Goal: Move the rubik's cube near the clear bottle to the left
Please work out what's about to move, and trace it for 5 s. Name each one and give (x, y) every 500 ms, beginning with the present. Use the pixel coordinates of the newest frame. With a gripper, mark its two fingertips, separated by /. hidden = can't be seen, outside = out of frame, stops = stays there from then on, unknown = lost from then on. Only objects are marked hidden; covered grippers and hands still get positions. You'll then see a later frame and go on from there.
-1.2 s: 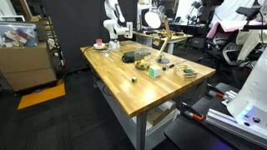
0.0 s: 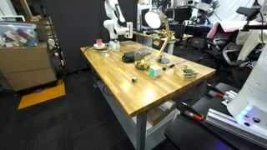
gripper: (179, 42)/(177, 46) (179, 43)/(176, 47) (169, 48)/(164, 51) (166, 49)/(159, 52) (166, 48)/(159, 51) (163, 51)/(155, 54) (161, 56)/(153, 59) (161, 57)/(153, 60) (160, 60)/(152, 62) (161, 65)/(152, 66) (159, 68)/(150, 69)

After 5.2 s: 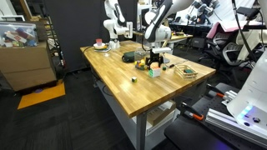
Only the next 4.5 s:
large Rubik's cube: (155, 71) (155, 70) (156, 69) (156, 68) (156, 68) (151, 73) (147, 77) (145, 80) (144, 83) (143, 85)
gripper: (159, 69)/(150, 70) (158, 68)/(151, 70) (158, 67)/(152, 70) (158, 64)/(154, 67) (158, 64)/(155, 67) (155, 65)/(154, 69) (145, 73)/(147, 77) (140, 80)/(145, 82) (137, 75)/(143, 78) (137, 73)/(143, 75)

